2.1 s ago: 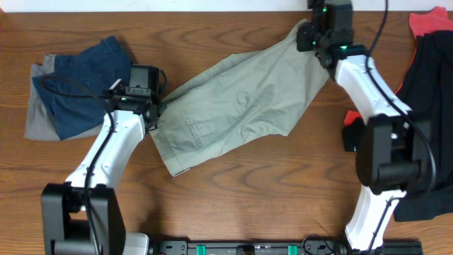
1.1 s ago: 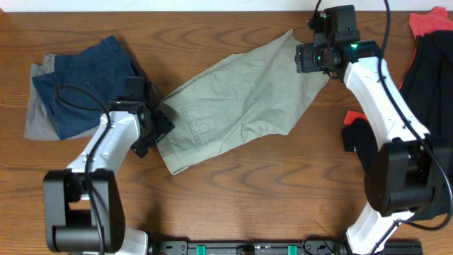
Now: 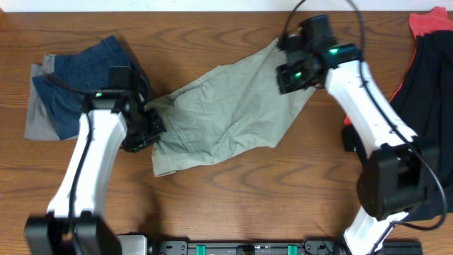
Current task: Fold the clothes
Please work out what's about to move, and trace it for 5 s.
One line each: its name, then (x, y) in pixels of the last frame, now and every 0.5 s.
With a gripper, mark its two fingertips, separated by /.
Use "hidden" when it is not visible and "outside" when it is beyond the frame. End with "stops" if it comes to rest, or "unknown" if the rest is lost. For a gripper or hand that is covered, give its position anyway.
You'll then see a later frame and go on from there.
khaki shorts: (230, 112) (220, 120) (217, 122) (217, 131) (219, 141) (222, 143) (229, 140) stops
robot's left gripper: (156, 138)/(156, 138) (154, 142)/(155, 142) (154, 141)/(154, 140) (154, 125)/(155, 125) (159, 113)/(160, 113) (165, 112)/(166, 111) (198, 113)/(198, 113) (239, 109)/(240, 109) (238, 98)/(246, 95) (185, 82)/(196, 76) (182, 101)/(195, 95)
robot's right gripper: (273, 85)/(273, 85) (222, 131)/(222, 131) (207, 142)/(207, 142) (207, 148)/(207, 148) (197, 162)/(198, 161) (264, 111)/(265, 111) (272, 126)/(272, 126) (271, 126)/(273, 126) (271, 129)/(283, 127) (259, 101)/(269, 99) (259, 136)/(275, 132)

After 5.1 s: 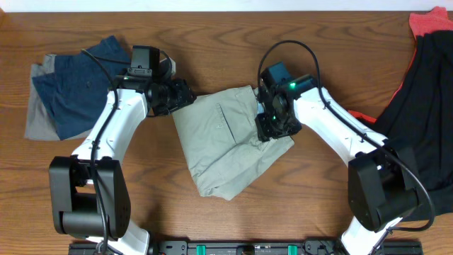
khaki shorts: (231, 140) (248, 138) (281, 132) (281, 132) (286, 134) (295, 137) (300, 137) (303, 137) (300, 135) (264, 116) (156, 68)
robot's left gripper: (182, 102)/(195, 96) (182, 105)/(195, 99) (180, 106)/(197, 99) (193, 95)/(221, 96) (214, 105)/(239, 109) (225, 133)/(245, 136) (237, 111)/(261, 119) (249, 112)/(269, 116) (268, 130)/(272, 131) (228, 113)/(229, 113) (111, 60)/(112, 60)
robot's right gripper: (261, 138)/(275, 135) (300, 121)/(300, 121) (329, 113)/(351, 116) (300, 110)/(321, 110) (287, 145)/(306, 145) (316, 144)/(340, 145) (324, 145)/(350, 144) (323, 147)/(349, 146) (323, 148)/(349, 147) (315, 131)/(350, 131) (320, 122)/(357, 123)

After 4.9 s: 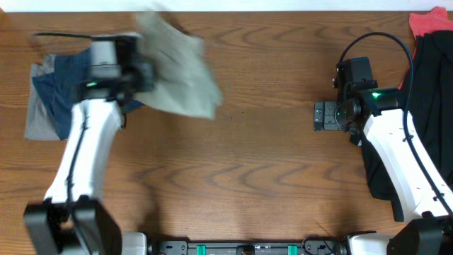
khaki shorts: (173, 69) (85, 60) (84, 69) (84, 82) (84, 82) (72, 84) (61, 85) stops
folded navy shorts: (88, 88) (88, 89) (86, 89) (86, 89) (86, 89) (75, 90) (65, 90) (61, 91) stops
folded grey garment: (72, 99) (72, 99) (72, 99) (72, 99) (72, 99) (61, 100) (50, 101) (46, 101) stops
robot's left gripper: (136, 67)/(136, 67) (50, 78)/(51, 77) (40, 94)/(40, 93) (22, 105)/(38, 95) (70, 69)/(88, 61) (145, 68)/(163, 65) (112, 93)/(130, 86) (137, 75)/(161, 72) (159, 147)/(192, 147) (152, 153)/(189, 154) (124, 150)/(165, 153)
robot's right gripper: (320, 120)/(357, 122) (320, 125)/(357, 126) (321, 127)/(357, 128) (321, 127)/(357, 128) (319, 124)/(356, 125) (319, 128)/(355, 129) (319, 128)/(355, 129) (314, 110)/(350, 113) (336, 128)/(370, 140) (342, 133)/(378, 143) (343, 154)/(382, 162)

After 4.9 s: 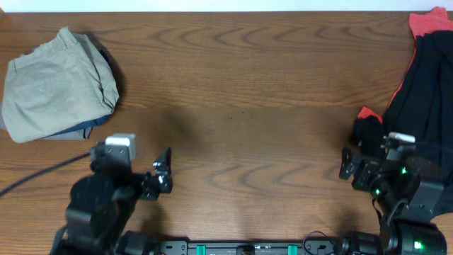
robot's left gripper: (127, 148)/(168, 151) (123, 151)/(164, 154) (123, 151)/(164, 154) (123, 151)/(164, 154) (123, 151)/(164, 154) (123, 151)/(164, 154) (108, 151)/(152, 151) (109, 161)/(149, 155) (120, 145)/(156, 140) (124, 146)/(160, 142) (124, 146)/(160, 142)
robot's right gripper: (344, 150)/(383, 158) (340, 166)/(377, 175) (331, 157)/(369, 158) (323, 143)/(362, 137) (320, 146)/(360, 138) stops

